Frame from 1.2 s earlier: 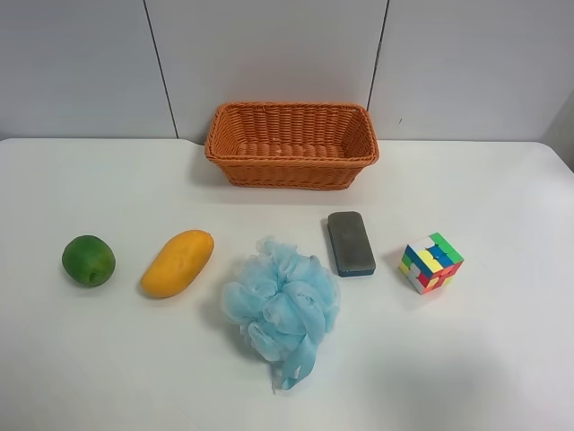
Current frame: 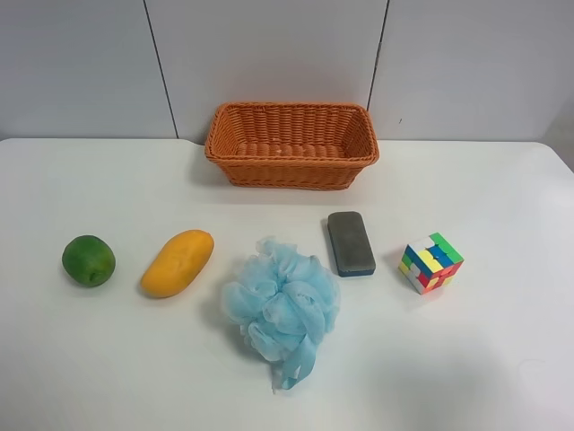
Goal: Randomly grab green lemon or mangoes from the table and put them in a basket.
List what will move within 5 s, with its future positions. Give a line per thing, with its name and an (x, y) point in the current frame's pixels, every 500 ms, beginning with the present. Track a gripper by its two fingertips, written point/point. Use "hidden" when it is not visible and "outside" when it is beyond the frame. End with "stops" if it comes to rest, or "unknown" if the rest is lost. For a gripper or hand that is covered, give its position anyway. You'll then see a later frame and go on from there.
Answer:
yellow mango: (178, 263) (178, 263) (178, 263) (178, 263) (178, 263) (177, 267) (177, 270) (195, 205) (220, 117) (243, 70) (262, 95)
black robot gripper: outside outside (158, 135)/(94, 111) (201, 239)/(149, 209) (210, 275)/(160, 247) (208, 276)/(166, 250) (206, 278)/(172, 253) (223, 212)/(194, 190) (246, 124)/(219, 106) (266, 77)/(241, 61) (281, 103)/(255, 88)

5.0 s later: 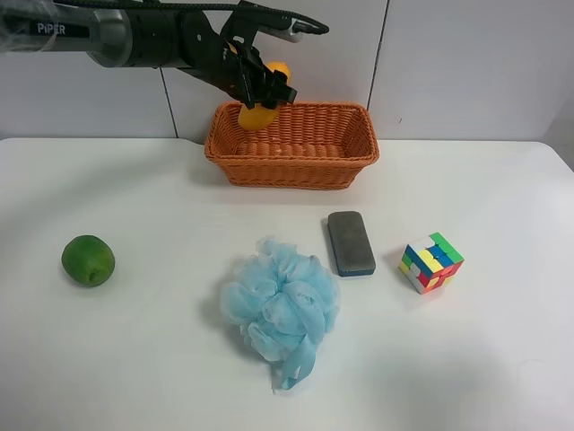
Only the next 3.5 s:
yellow mango: (264, 97) (279, 130) (285, 142) stops
black robot gripper: (283, 105)/(257, 90) (288, 109)/(251, 90) (274, 87)/(234, 64) outside outside outside outside outside

